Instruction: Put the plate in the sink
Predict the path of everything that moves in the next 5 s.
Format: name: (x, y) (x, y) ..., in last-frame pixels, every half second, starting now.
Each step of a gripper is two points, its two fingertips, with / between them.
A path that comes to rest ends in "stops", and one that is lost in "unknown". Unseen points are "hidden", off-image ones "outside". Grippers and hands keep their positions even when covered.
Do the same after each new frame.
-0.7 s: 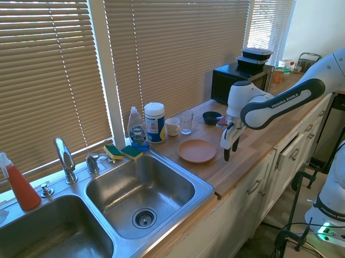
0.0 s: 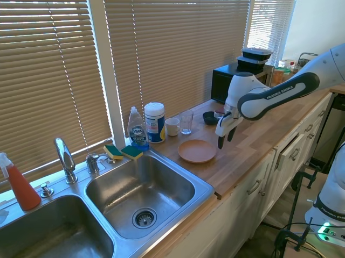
orange plate: (197, 151) (197, 151) (197, 151) (197, 151) (197, 151) (196, 151) (195, 152) (190, 147) (180, 146) (159, 159) (143, 180)
robot gripper: (220, 149)/(229, 141) (209, 147)/(219, 141) (199, 145)/(210, 142) (201, 147)/(211, 143) (203, 148)/(210, 144) (204, 147)/(208, 145) (205, 146)/(207, 146) (200, 140)/(202, 140) (191, 137)/(194, 137) (172, 147)/(174, 147) (155, 165)/(157, 163)

